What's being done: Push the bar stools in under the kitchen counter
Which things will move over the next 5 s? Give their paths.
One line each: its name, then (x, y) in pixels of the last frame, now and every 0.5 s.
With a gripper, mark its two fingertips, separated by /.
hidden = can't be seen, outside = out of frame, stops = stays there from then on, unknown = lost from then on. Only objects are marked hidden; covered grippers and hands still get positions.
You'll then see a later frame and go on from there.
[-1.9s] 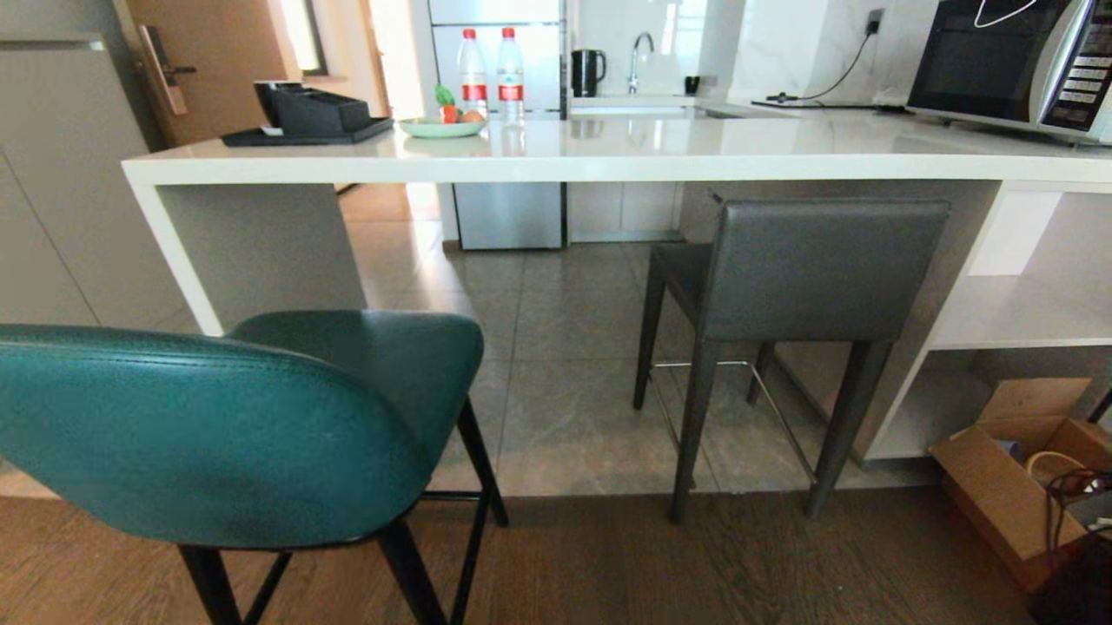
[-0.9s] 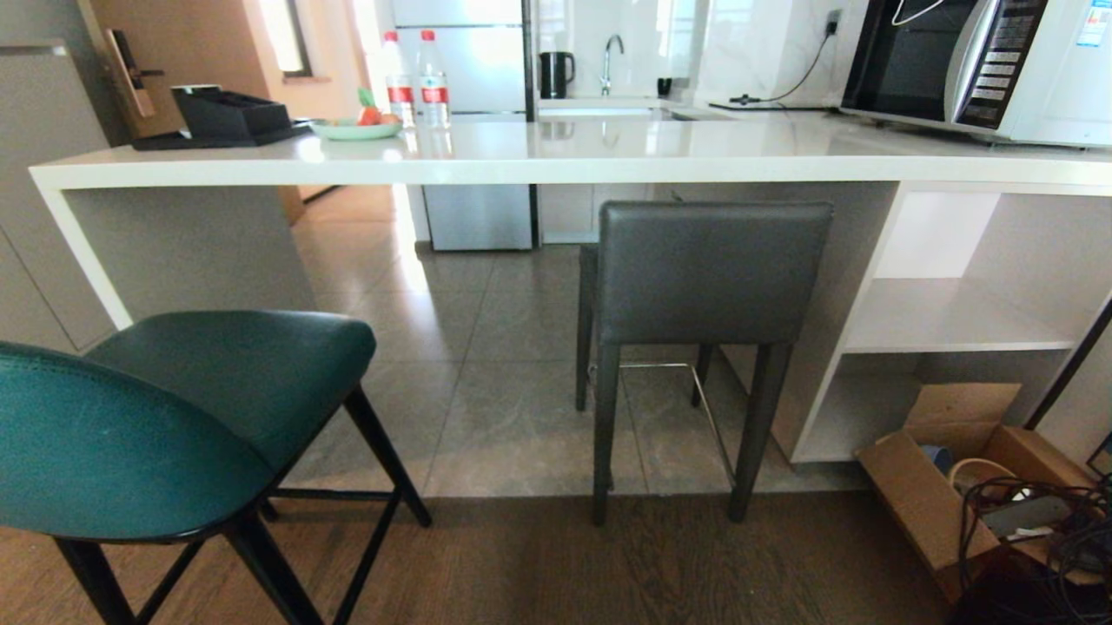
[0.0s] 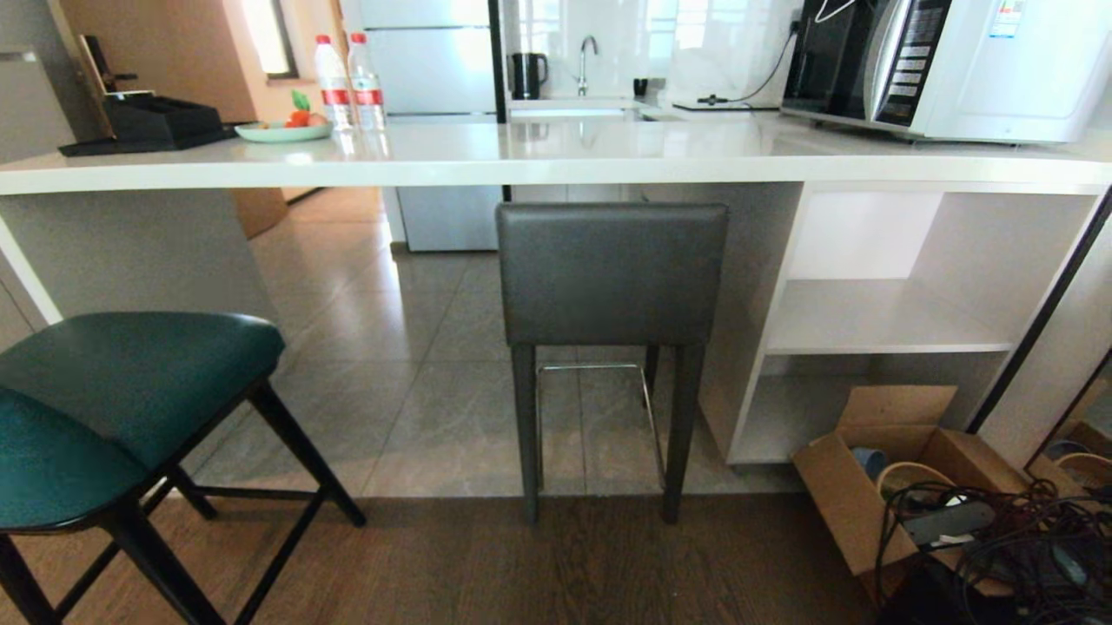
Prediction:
grey leather bar stool: (608, 337) (595, 338) (595, 342) (602, 373) (612, 415) (626, 465) (632, 486) (636, 499) (639, 510) stops

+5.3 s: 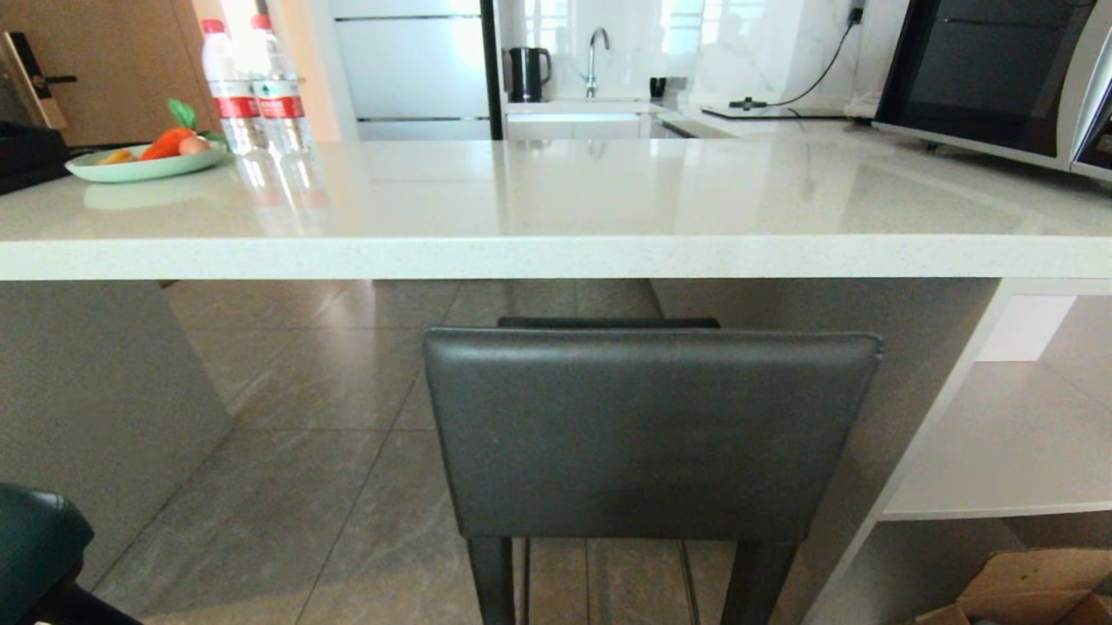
robot's left gripper: outside outside outside outside outside (76, 496)/(80, 497) (291, 386)/(294, 387) (375, 393)/(377, 394) (415, 393)/(418, 394) (417, 398)/(419, 399) (419, 402)/(422, 402)
robot's right gripper: outside outside outside outside outside outside (979, 462)/(981, 461) (889, 424)/(891, 423) (846, 435)/(848, 435) (845, 429)/(847, 428) (827, 418)/(829, 417)

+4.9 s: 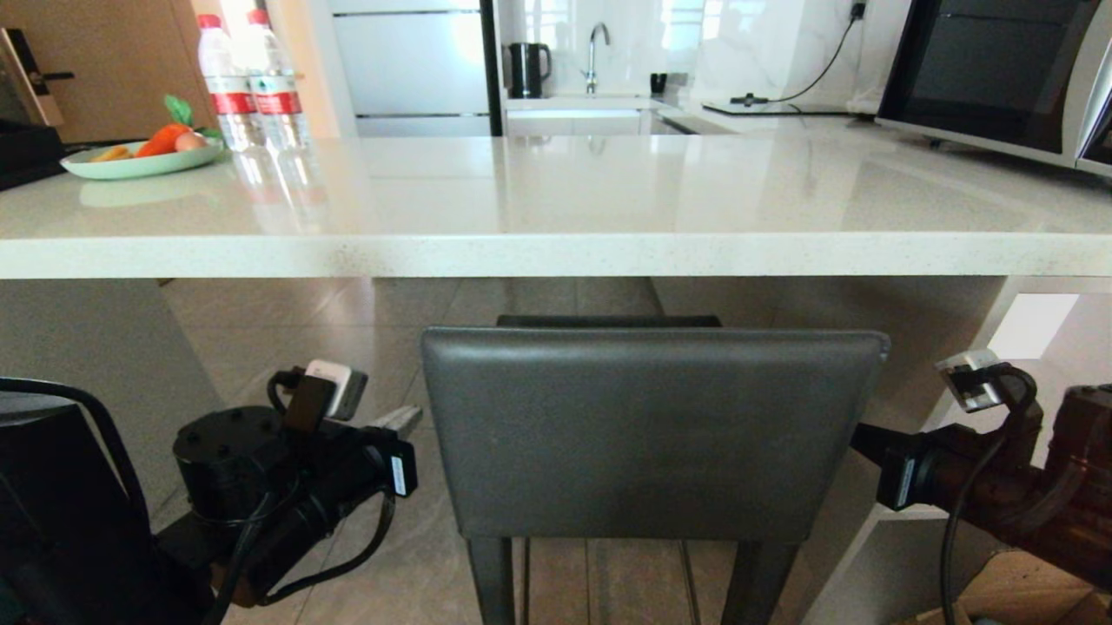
grey leather bar stool: (639, 510) (640, 511) (641, 512) (638, 518) (638, 525) (638, 532) (638, 537) (640, 541) (644, 545) (663, 558) (683, 582)
robot's left gripper: (416, 400)/(419, 400) (461, 404)/(463, 405) (484, 390)/(486, 391) (476, 403)/(478, 404) (464, 417)/(466, 418) (472, 425)/(475, 426) (471, 428)/(474, 429) (474, 431)/(477, 432) (473, 434)/(476, 435) (488, 445)/(491, 447) (489, 464)/(492, 465)
robot's right gripper: (832, 415)/(834, 414) (808, 421)/(810, 420) (787, 437)/(789, 435) (789, 445)/(791, 444) (787, 448)/(788, 446) (789, 451)/(791, 450) (792, 459)/(794, 458) (794, 463)/(795, 461) (796, 469)/(797, 467) (830, 478)/(832, 476) (866, 511)/(868, 510)

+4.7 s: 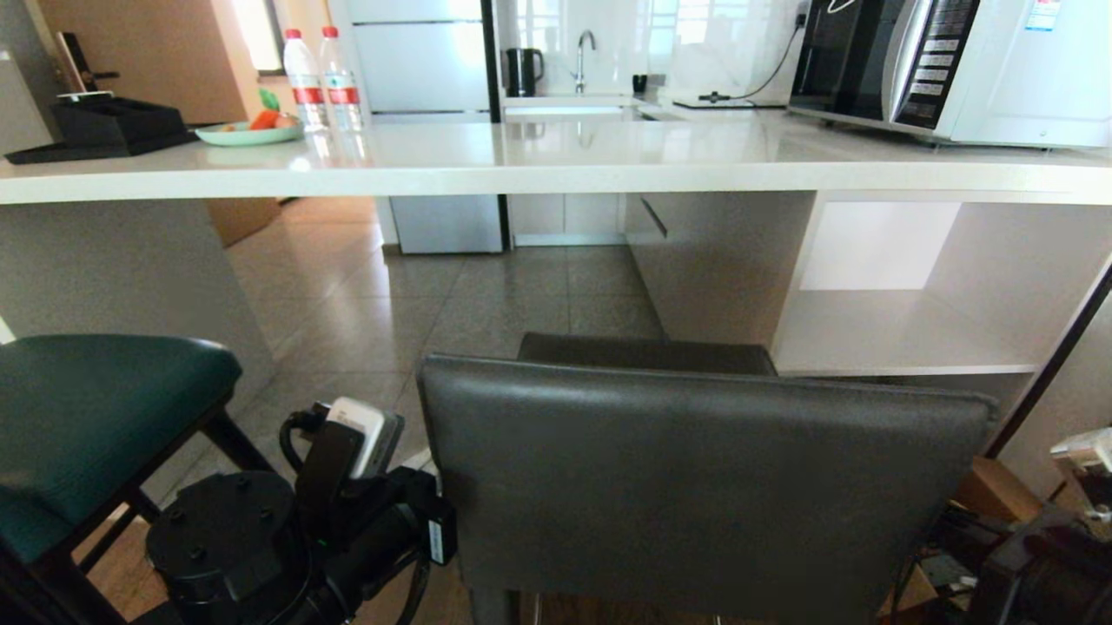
grey leather bar stool: (676, 566) (682, 592) (672, 602) (684, 605) (674, 602) (671, 605) (668, 608) (668, 606) (671, 601) (671, 594) (669, 582)
robot's left gripper: (490, 446)/(493, 447) (478, 483)/(481, 484) (453, 508)/(456, 510) (465, 518)/(468, 520) (458, 522)/(461, 524) (437, 524)/(440, 526) (439, 516)/(442, 518) (440, 511)/(443, 512) (444, 499)/(447, 500) (435, 489)/(438, 490) (445, 469)/(448, 470)
robot's right gripper: (853, 491)/(855, 489) (862, 518)/(864, 516) (855, 544)/(857, 542) (843, 525)/(845, 523) (843, 508)/(845, 506) (841, 511)/(843, 510) (842, 517)/(844, 515) (842, 513)/(844, 512) (839, 512)/(841, 510) (840, 502)/(842, 501) (839, 493)/(841, 492)

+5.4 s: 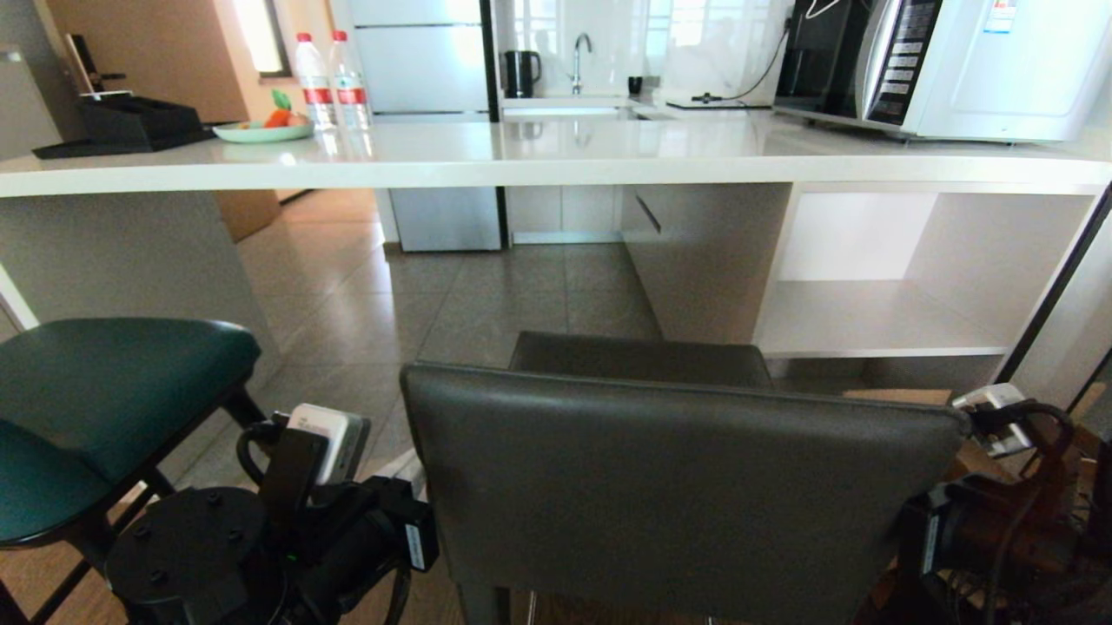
robot's left gripper: (460, 449)/(463, 450) (480, 461)/(483, 462) (487, 461)/(490, 463) (489, 462)/(492, 464) (470, 457)/(473, 458) (391, 469)/(394, 470) (282, 410)/(285, 410) (41, 424)/(46, 424) outside outside outside
robot's right gripper: (810, 468)/(812, 467) (794, 460)/(796, 459) (783, 446)/(785, 445) (793, 448)/(795, 447) (807, 443)/(810, 442) (878, 446)/(880, 446) (967, 466)/(969, 465) outside outside outside outside

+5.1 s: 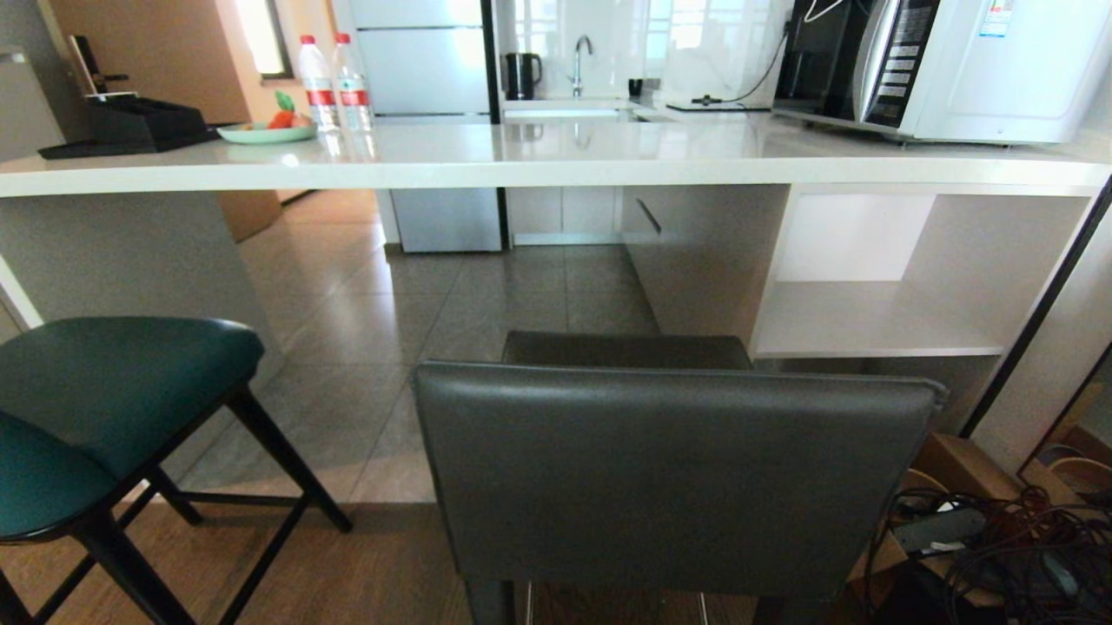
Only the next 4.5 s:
grey leather bar stool: (662, 557) (662, 557) (662, 557) (662, 557) (662, 557) (662, 557) (650, 524) (645, 508) (650, 510) (722, 506)

